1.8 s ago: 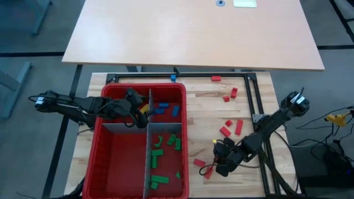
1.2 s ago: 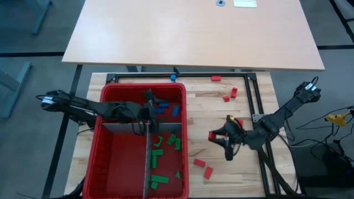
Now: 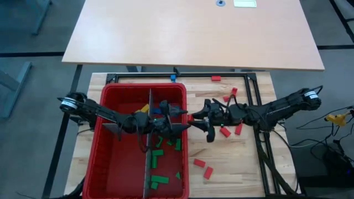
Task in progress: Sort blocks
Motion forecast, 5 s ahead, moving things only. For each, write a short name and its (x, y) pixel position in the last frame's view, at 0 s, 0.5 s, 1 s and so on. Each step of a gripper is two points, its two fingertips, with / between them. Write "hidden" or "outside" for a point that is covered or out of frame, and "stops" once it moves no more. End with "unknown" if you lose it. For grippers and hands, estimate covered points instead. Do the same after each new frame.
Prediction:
red triangular block: (190, 118) (188, 118) (188, 118) (180, 121) (178, 124) (176, 127) (164, 132) (147, 139) (130, 145) hidden hidden
left gripper: (188, 112)/(191, 125) (188, 113)/(191, 127) (188, 112)/(191, 127) (186, 114)/(188, 127) (183, 118)/(184, 129) (179, 123)/(180, 130) (166, 127)/(169, 135) (147, 129)/(153, 142) (127, 132)/(137, 149) (125, 125)/(136, 143) (129, 118)/(141, 134)
right gripper: (190, 115)/(188, 122) (188, 114)/(186, 123) (188, 114)/(185, 123) (179, 117)/(177, 125) (176, 118)/(175, 128) (175, 120)/(176, 130) (177, 121)/(179, 131) (180, 119)/(182, 130) (184, 118)/(185, 129) (196, 122)/(196, 133) (211, 125)/(208, 136)

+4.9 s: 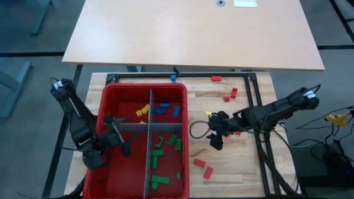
red rectangular block: (225, 132) hidden hidden hidden hidden (214, 130) (205, 122) (195, 117) (190, 120) (185, 123) (183, 124)
left gripper: (127, 118)/(139, 134) (136, 117)/(145, 135) (143, 116)/(150, 134) (146, 116)/(151, 133) (146, 116)/(152, 133) (146, 115)/(152, 133) (150, 115)/(156, 133) (165, 115)/(169, 133) (172, 116)/(176, 132) (179, 117)/(183, 132) (182, 117)/(185, 132)
right gripper: (209, 125)/(206, 137) (220, 125)/(215, 136) (225, 126)/(221, 135) (226, 128)/(222, 135) (223, 128)/(219, 135) (215, 126)/(212, 133) (207, 119)/(204, 126) (197, 114)/(194, 122) (192, 117)/(189, 125) (187, 119)/(184, 128) (185, 121)/(183, 129)

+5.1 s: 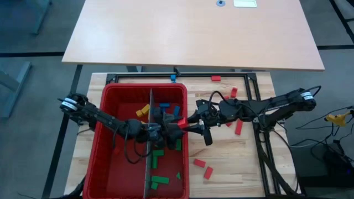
red rectangular block: (183, 124) (177, 118) (178, 117) (178, 116) (178, 115) (180, 119) (181, 121) (180, 121) (180, 121) (177, 122) (177, 123)
left gripper: (182, 117)/(185, 132) (181, 121)/(188, 135) (183, 119)/(188, 132) (182, 117)/(187, 131) (181, 116)/(187, 130) (180, 111)/(187, 129) (180, 108)/(186, 127) (181, 109)/(186, 127) (182, 111)/(187, 127) (183, 114)/(187, 128) (182, 116)/(186, 128)
right gripper: (185, 121)/(183, 129) (181, 116)/(176, 123) (182, 115)/(178, 123) (182, 114)/(178, 122) (182, 113)/(179, 121) (183, 116)/(180, 125) (183, 118)/(180, 127) (183, 117)/(180, 126) (183, 117)/(180, 126) (179, 118)/(177, 127) (179, 118)/(177, 128)

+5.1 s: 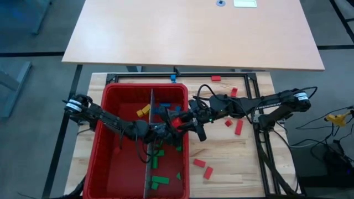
red rectangular block: (178, 124) (177, 124) (175, 126) (158, 134) (123, 148) (128, 150) (124, 144) hidden hidden hidden hidden
left gripper: (182, 117)/(185, 128) (181, 118)/(184, 128) (179, 120)/(181, 130) (162, 126)/(166, 137) (129, 135)/(134, 150) (128, 134)/(132, 155) (129, 123)/(137, 141) (136, 117)/(144, 133) (139, 117)/(146, 133) stops
right gripper: (179, 118)/(177, 128) (178, 118)/(177, 128) (179, 117)/(179, 128) (182, 116)/(184, 126) (185, 116)/(188, 125) (185, 116)/(188, 127) (205, 118)/(204, 129) (222, 117)/(221, 128) (225, 116)/(226, 127) stops

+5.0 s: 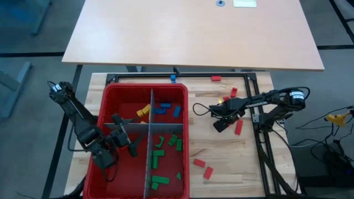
small red cube: (228, 123) hidden hidden hidden hidden (218, 127) (218, 127) (218, 127) (218, 126) (216, 125) (215, 126)
right gripper: (224, 118)/(228, 127) (223, 118)/(227, 127) (220, 120)/(224, 128) (220, 120)/(223, 129) (220, 119)/(222, 129) (221, 119)/(222, 130) (221, 119)/(223, 130) (220, 120)/(222, 131) (217, 120)/(220, 131) (216, 120)/(218, 130) (212, 121)/(217, 130)

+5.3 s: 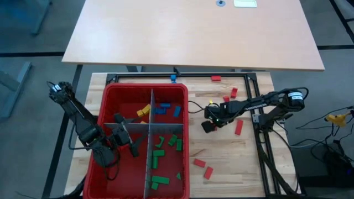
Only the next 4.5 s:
small red cube: (214, 128) (213, 129) hidden hidden (202, 111) (189, 112) (180, 119) stops
left gripper: (142, 117)/(148, 133) (142, 118)/(148, 134) (142, 119)/(149, 134) (143, 120)/(149, 134) (147, 118)/(152, 133) (161, 115)/(165, 131) (175, 118)/(180, 130) (178, 116)/(182, 129) stops
right gripper: (211, 122)/(216, 129) (210, 123)/(215, 130) (210, 123)/(215, 129) (208, 118)/(212, 125) (202, 109)/(201, 116) (191, 109)/(187, 115) (181, 117)/(178, 123) stops

